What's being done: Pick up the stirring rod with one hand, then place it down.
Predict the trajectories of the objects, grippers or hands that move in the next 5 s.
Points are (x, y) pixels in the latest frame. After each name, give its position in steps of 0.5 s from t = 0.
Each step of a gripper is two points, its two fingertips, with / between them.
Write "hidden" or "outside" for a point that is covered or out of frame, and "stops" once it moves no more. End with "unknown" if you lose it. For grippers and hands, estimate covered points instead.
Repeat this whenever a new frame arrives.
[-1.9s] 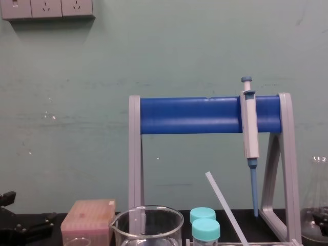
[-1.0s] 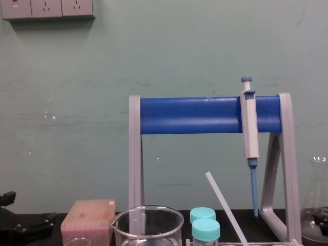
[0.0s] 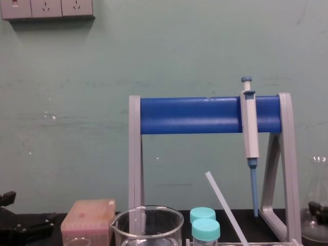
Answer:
white stirring rod: (241, 236) (241, 236) (241, 236) (241, 236) (241, 236) (241, 236) (241, 236) (245, 220) (253, 181) (274, 140) (294, 117)
right black gripper: (311, 209)/(327, 191) (252, 178)/(284, 166) (217, 189)/(247, 177) (194, 197)/(222, 184) (189, 199)/(216, 185) (193, 197)/(212, 187) (199, 194)/(208, 189) (210, 174)/(214, 171) (228, 127)/(232, 125) (254, 85)/(260, 83) (275, 63)/(282, 61)

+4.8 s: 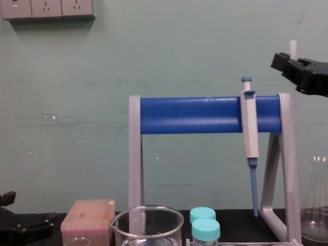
white stirring rod: (293, 116) (296, 120) (294, 122) (292, 123) (292, 124) (291, 124) (290, 124) (281, 135) (267, 163) (261, 187) (256, 202)
right black gripper: (274, 61)/(280, 59) (277, 66)/(284, 64) (276, 68)/(283, 66) (274, 69)/(280, 68) (274, 70)/(280, 69) (273, 70)/(279, 69) (272, 71)/(279, 69) (262, 78)/(268, 76) (245, 103)/(251, 101) (237, 128)/(243, 126) (231, 144)/(237, 142)

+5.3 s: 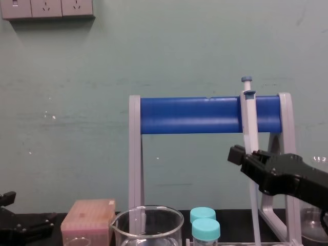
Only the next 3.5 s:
white stirring rod: (255, 213) (254, 230) (250, 232) (246, 234) (242, 236) stops
right black gripper: (230, 155)/(235, 152) (228, 175)/(234, 172) (224, 177)/(235, 172) (220, 180)/(236, 172) (216, 183)/(237, 172) (227, 197)/(256, 183) (306, 212)/(327, 194) (320, 228)/(327, 206)

